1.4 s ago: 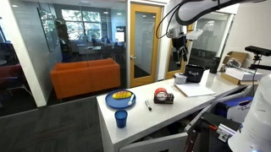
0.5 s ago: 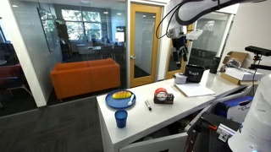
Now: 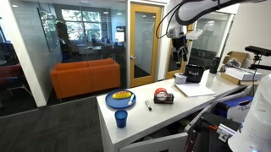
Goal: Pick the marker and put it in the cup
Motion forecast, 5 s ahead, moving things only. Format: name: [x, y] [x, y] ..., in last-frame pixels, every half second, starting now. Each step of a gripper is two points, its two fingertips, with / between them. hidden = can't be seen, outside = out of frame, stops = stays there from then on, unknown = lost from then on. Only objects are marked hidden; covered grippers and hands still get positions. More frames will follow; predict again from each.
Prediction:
gripper: [185, 61]/[179, 66] [184, 62]/[178, 67] [174, 67]/[168, 72] [165, 69]/[158, 73] [160, 75]/[150, 78] [158, 83]/[147, 85] [153, 90]/[142, 91] [154, 93]/[142, 94] [154, 94]/[142, 95] [153, 98]/[142, 100] [153, 100]/[142, 101]

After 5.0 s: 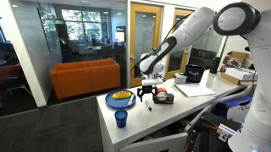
black and white marker: [148, 105] [148, 105] [148, 105] [148, 105] [147, 104] [146, 101] [145, 96] [142, 93] [139, 92] [138, 90] [141, 88]
gripper: [153, 100]/[142, 101] [154, 102]/[143, 104] [155, 104]/[144, 106] [152, 106]/[145, 107] [149, 107]/[147, 107] [147, 102]/[145, 102] [146, 95]/[144, 96] [145, 95]/[143, 95] [140, 94]/[137, 94] [141, 92]/[139, 93] [143, 90]/[141, 91]

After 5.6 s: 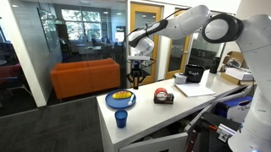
black and white marker: [136, 87] [125, 88] [125, 96] [124, 103] [124, 107] [124, 112] [124, 113] [123, 113] [122, 115] [121, 116] [121, 118]
gripper: [137, 89]/[135, 89] [125, 89]/[122, 89] [126, 100]/[123, 99] [125, 105]/[122, 104] [125, 109]/[121, 108] [126, 115]/[123, 114] [126, 115]/[122, 114] [126, 114]/[122, 114] [124, 116]/[121, 116] [124, 117]/[119, 117] [126, 111]/[113, 110]

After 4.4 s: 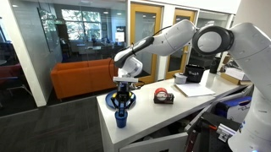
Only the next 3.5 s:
gripper: [123, 117]/[120, 117] [126, 113]/[114, 113] [132, 98]/[117, 98] [140, 90]/[127, 92] [149, 89]/[138, 92] [164, 90]/[157, 95] [170, 89]/[163, 94] [170, 89]/[163, 94]

